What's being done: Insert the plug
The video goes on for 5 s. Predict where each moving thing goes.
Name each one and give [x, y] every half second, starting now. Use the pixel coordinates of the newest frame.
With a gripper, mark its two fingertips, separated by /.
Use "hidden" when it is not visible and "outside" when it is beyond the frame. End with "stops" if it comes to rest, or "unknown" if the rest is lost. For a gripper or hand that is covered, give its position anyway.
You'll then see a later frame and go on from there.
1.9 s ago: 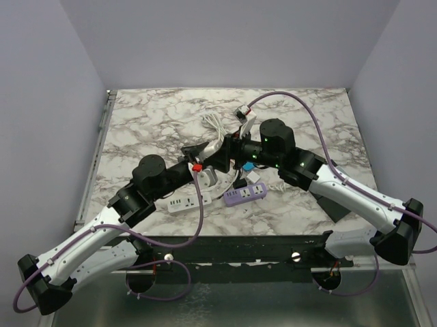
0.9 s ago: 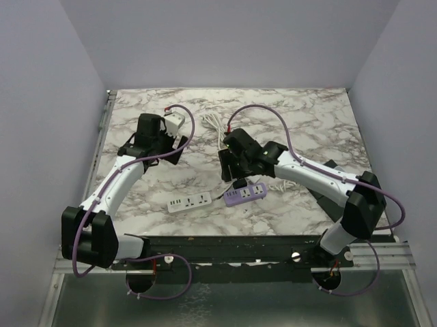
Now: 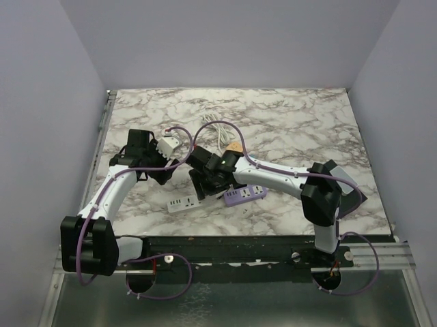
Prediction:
robot's right gripper: [201, 198]/[216, 192] [198, 198]/[213, 192] [198, 199]/[213, 193] [199, 200]/[214, 193] [199, 200]/[213, 193] [198, 199]/[213, 195] [199, 200]/[214, 196] [199, 200]/[215, 196] [203, 203]/[218, 198] [201, 203]/[219, 197] [203, 193]/[227, 184]

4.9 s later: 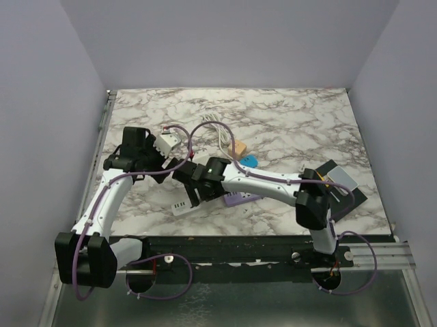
tan cube adapter: [237, 149] [237, 149] [237, 149] [237, 149] [237, 149] [237, 149] [236, 143] [234, 135] [228, 142] [222, 153] [217, 152]
robot's left gripper: [155, 158]/[170, 173] [156, 161]/[171, 178] [161, 144]/[173, 162] [165, 152]/[177, 166] [162, 152]/[175, 165] [160, 149]/[173, 162] [159, 147]/[173, 161] [166, 138]/[177, 161] [202, 134]/[202, 161] [215, 145]/[209, 169] [214, 152]/[210, 166]
robot's right gripper: [200, 199]/[224, 190] [240, 170]/[264, 166] [251, 154]/[273, 147] [239, 148]/[258, 141] [233, 148]/[249, 139] [231, 153]/[246, 145] [232, 154]/[243, 148] [233, 142]/[244, 137] [226, 151]/[235, 147] [217, 162]/[225, 157] [213, 164]/[220, 159]

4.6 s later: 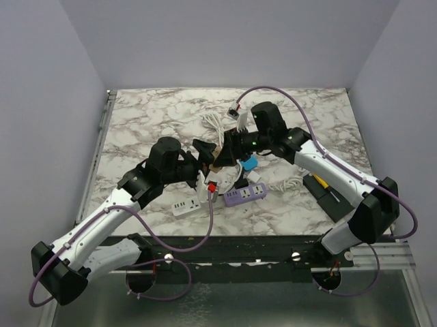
tan cube adapter: [220, 156] [216, 150] [212, 144] [212, 137] [212, 135] [218, 138] [225, 143] [225, 146] [224, 146] [222, 144] [218, 142]
robot's left gripper: [216, 147]/[210, 169] [213, 151]/[210, 165] [208, 141]/[208, 151] [207, 134]/[208, 142] [208, 132]/[209, 139] [204, 130]/[205, 150] [210, 129]/[211, 156] [220, 133]/[219, 158] [220, 138]/[220, 157] [214, 137]/[215, 153] [218, 135]/[217, 142]
robot's right gripper: [215, 164]/[223, 160] [210, 164]/[221, 157] [217, 152]/[230, 151] [213, 129]/[221, 135] [211, 130]/[214, 136] [222, 130]/[229, 132] [224, 141]/[232, 137] [219, 148]/[226, 143] [215, 148]/[224, 142] [227, 143]/[242, 140] [221, 138]/[232, 146]

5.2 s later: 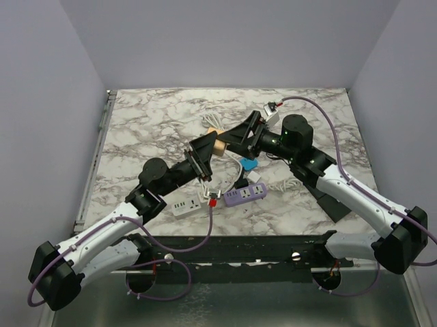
tan cube adapter: [217, 142] [218, 141] [219, 141] [221, 145] [225, 146] [226, 140] [240, 143] hidden hidden [266, 186] [264, 187]
robot's left gripper: [217, 134]/[216, 140] [215, 130]/[214, 137] [212, 125]/[214, 148] [215, 126]/[220, 155] [221, 139]/[221, 158] [222, 133]/[225, 152] [213, 132]/[224, 159] [200, 142]/[215, 163] [176, 138]/[196, 154] [173, 142]/[192, 158] [171, 143]/[191, 159]
robot's right gripper: [219, 137]/[227, 147] [218, 135]/[221, 141] [221, 138]/[227, 139] [225, 143]/[232, 139] [224, 147]/[232, 142] [221, 146]/[228, 142] [237, 148]/[250, 145] [261, 177]/[276, 174] [263, 189]/[277, 185] [259, 188]/[273, 183] [258, 190]/[271, 185]

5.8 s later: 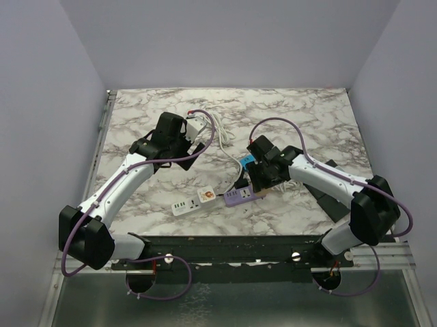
tan cube adapter: [261, 187] [259, 188] [259, 189] [259, 189] [257, 189] [249, 193] stops
purple power strip: [245, 194] [245, 195] [245, 196] [245, 196] [243, 196] [233, 199] stops
robot's left gripper: [171, 144]/[191, 159] [171, 144]/[190, 160] [171, 142]/[190, 158] [172, 138]/[192, 154] [173, 136]/[192, 152] stops
robot's right gripper: [257, 189]/[271, 184] [256, 191]/[270, 186] [256, 192]/[269, 187] [254, 192]/[268, 187] [254, 194]/[267, 189] [241, 196]/[255, 193] [246, 206]/[268, 200] [241, 196]/[263, 190] [245, 194]/[259, 190] stops

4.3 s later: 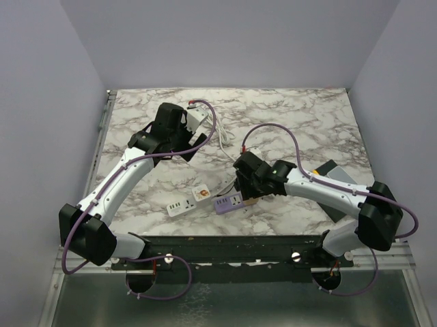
tan cube adapter: [250, 194] [250, 194] [250, 194] [250, 194] [250, 194] [250, 194] [250, 194] [263, 199] [268, 200] stops
purple power strip: [236, 202] [236, 202] [236, 202] [236, 202] [236, 202] [236, 202] [236, 202] [247, 204] [251, 205] stops
robot's left gripper: [173, 133]/[192, 149] [173, 133]/[192, 149] [173, 133]/[193, 150] [173, 133]/[192, 149] [174, 132]/[194, 149] [184, 139]/[200, 155] [218, 161]/[227, 178] [228, 165]/[235, 182] [224, 159]/[231, 177] [187, 135]/[200, 150] [176, 139]/[190, 153]
robot's right gripper: [245, 195]/[259, 191] [245, 197]/[258, 193] [244, 198]/[258, 194] [243, 200]/[260, 195] [246, 198]/[271, 192] [276, 185]/[290, 187] [278, 188]/[289, 192] [296, 190]/[305, 195] [289, 184]/[305, 190] [256, 164]/[274, 166] [250, 174]/[267, 175]

